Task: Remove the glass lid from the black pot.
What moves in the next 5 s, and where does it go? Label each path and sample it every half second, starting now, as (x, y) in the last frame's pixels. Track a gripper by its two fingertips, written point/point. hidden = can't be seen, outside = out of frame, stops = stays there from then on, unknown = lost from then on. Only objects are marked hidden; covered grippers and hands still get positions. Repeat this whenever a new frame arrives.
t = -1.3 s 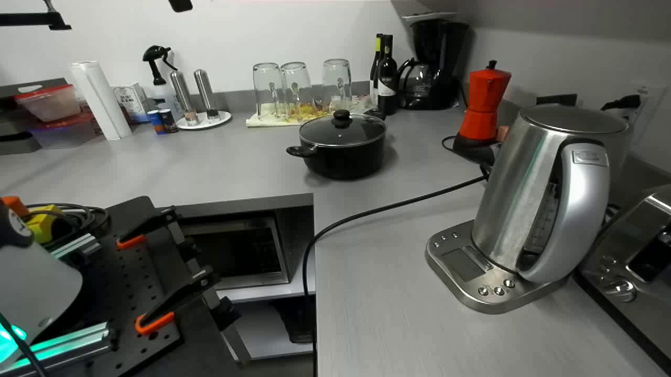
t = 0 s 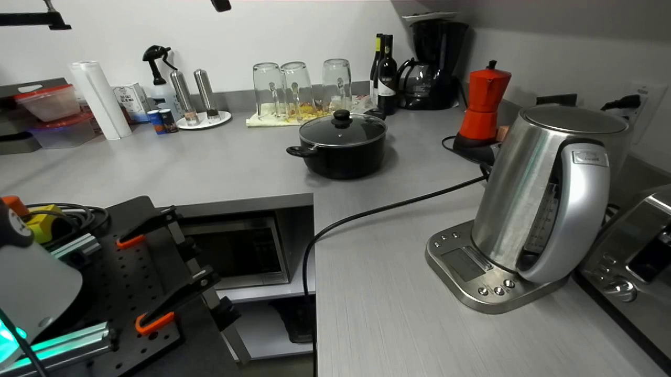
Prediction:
glass lid with black knob: (342, 128) (342, 128) (342, 128) (342, 128) (342, 128) (342, 128) (342, 128) (342, 128) (343, 128) (344, 123) (331, 100)
gripper: outside/(230, 13) (318, 1)/(271, 16) (345, 7)/(301, 19) (349, 33)/(311, 39) (355, 69)/(320, 73) (360, 90)/(327, 93) (356, 107)/(325, 108) (356, 113)/(325, 115) (352, 116)/(335, 117) (352, 113)/(335, 114) (341, 81)/(324, 84)

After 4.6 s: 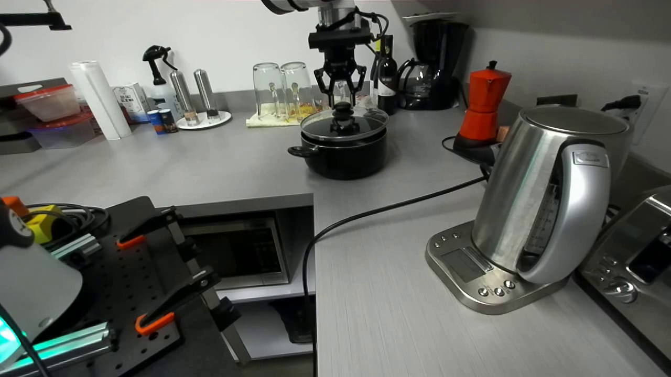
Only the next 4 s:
glass lid with black knob: (344, 121) (327, 95) (279, 106) (250, 132) (256, 151) (260, 163) (263, 171) stops
gripper: (351, 108)/(335, 109) (335, 78)/(317, 81) (288, 89)/(270, 92) (257, 116)/(240, 119) (262, 135)/(247, 139) (269, 155)/(254, 159) (270, 156)/(255, 160) (276, 147)/(249, 155) (273, 137)/(245, 146)

